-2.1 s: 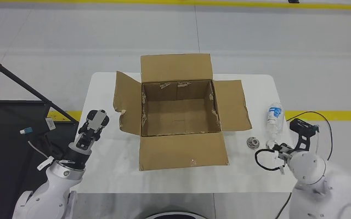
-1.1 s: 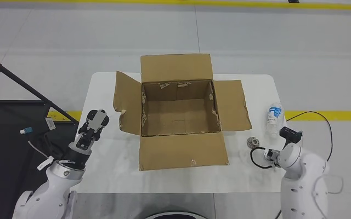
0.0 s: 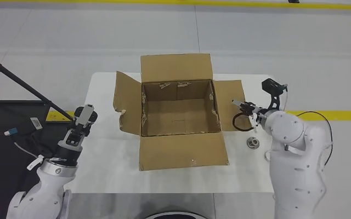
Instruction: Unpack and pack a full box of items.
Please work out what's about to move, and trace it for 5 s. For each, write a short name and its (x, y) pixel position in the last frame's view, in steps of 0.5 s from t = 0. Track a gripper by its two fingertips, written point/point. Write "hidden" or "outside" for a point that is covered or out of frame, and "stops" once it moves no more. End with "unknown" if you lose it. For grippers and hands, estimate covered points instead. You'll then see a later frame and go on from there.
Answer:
silver metal ring: (270, 156) hidden (270, 156) (270, 156) (270, 156) (270, 156) (270, 156) (270, 156) (270, 156) (269, 155) (274, 144)
robot's right gripper: (232, 100)/(258, 113) (219, 102)/(245, 113) (225, 103)/(252, 114) (230, 98)/(257, 111) (233, 100)/(261, 113) (274, 122)/(310, 134) (277, 147)/(311, 152) (272, 153)/(293, 155) (270, 154)/(283, 154) (270, 154)/(278, 155) (277, 148)/(277, 148)

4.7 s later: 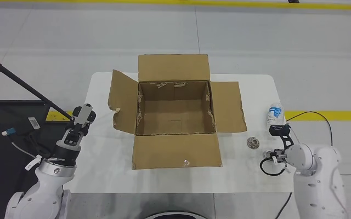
silver metal ring: (269, 155) (278, 136) (240, 102) (181, 105) (177, 109) (173, 112) hidden (175, 114) stops
robot's left gripper: (85, 109)/(87, 106) (85, 109)/(87, 106) (74, 107)/(73, 103) (63, 109)/(60, 103) stops
robot's right gripper: (272, 155)/(274, 155) (281, 136)/(282, 136) (243, 99)/(243, 99) (184, 102)/(184, 101) (173, 108)/(174, 108) (175, 112)/(179, 110) (167, 108)/(179, 105) (183, 109)/(202, 102) (269, 108)/(297, 111) (253, 137)/(276, 136) (249, 138)/(264, 138)

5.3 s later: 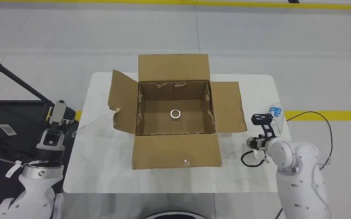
round metal flange: (253, 143) (252, 143) (254, 140) (253, 108) (207, 105) (184, 111) (185, 117) (185, 124) stops
robot's right gripper: (246, 140)/(260, 139) (247, 140)/(258, 140) (250, 139)/(255, 139) (257, 106)/(262, 106) (198, 96)/(203, 94) (179, 116)/(183, 113) (181, 122)/(185, 119) (179, 122)/(191, 114) (213, 98)/(247, 88) (265, 97)/(302, 101) (265, 112)/(298, 116)

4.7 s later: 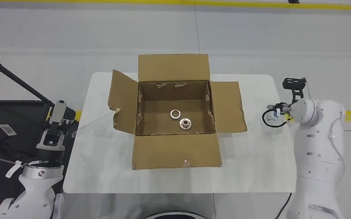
plastic bottle with blue label: (275, 120) (275, 119) (275, 116) (271, 102) (240, 90) (183, 99) (180, 106) (186, 109) stops
robot's left gripper: (63, 109)/(60, 103) (63, 109)/(60, 103) (63, 109)/(60, 103) (63, 109)/(60, 103) (63, 109)/(60, 103) (63, 109)/(60, 103) (63, 109)/(60, 103) (63, 109)/(60, 103) (63, 109)/(60, 103) (63, 109)/(60, 103) (75, 110)/(80, 102)
robot's right gripper: (267, 105)/(301, 110) (263, 115)/(294, 119) (265, 118)/(283, 121) (265, 103)/(283, 105) (225, 81)/(244, 77) (172, 102)/(190, 92) (172, 107)/(187, 97) (180, 112)/(193, 102) (182, 112)/(192, 104) (175, 117)/(201, 97) (193, 100)/(221, 88)

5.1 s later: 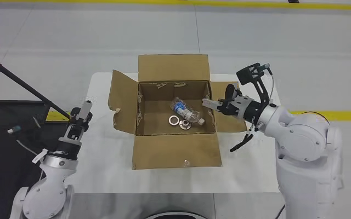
robot's left gripper: (81, 110)/(87, 102) (108, 109)/(120, 102) (127, 109)/(143, 104) (141, 112)/(159, 107) (144, 113)/(163, 107) (142, 111)/(161, 105) (122, 103)/(134, 94) (110, 127)/(109, 120) (127, 159)/(130, 156) (138, 167)/(138, 165) (136, 154)/(125, 150)
robot's right gripper: (201, 102)/(227, 89) (204, 103)/(230, 90) (230, 104)/(243, 100) (239, 102)/(249, 110) (233, 108)/(237, 113) (224, 107)/(224, 104) (195, 119)/(202, 110) (186, 128)/(197, 117) (185, 127)/(196, 116) (186, 126)/(197, 115) (197, 89)/(203, 91)

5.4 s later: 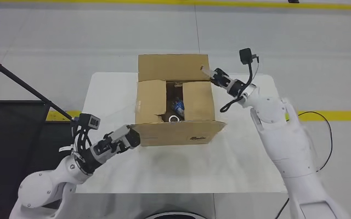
cardboard box: (175, 101) (175, 101) (175, 100) (175, 104) (175, 109) (175, 112) stops
robot's left gripper: (137, 135)/(126, 127) (138, 114)/(128, 98) (141, 109)/(133, 92) (139, 109)/(132, 91) (140, 111)/(133, 92) (141, 113)/(138, 95) (138, 111)/(137, 94) (116, 104)/(108, 87) (116, 117)/(107, 98) (118, 132)/(107, 112) (111, 115)/(94, 96)
robot's right gripper: (201, 68)/(213, 73) (201, 54)/(214, 64) (196, 57)/(210, 66) (209, 49)/(210, 61) (217, 64)/(209, 75) (211, 81)/(208, 94) (206, 86)/(204, 102) (205, 89)/(204, 104) stops

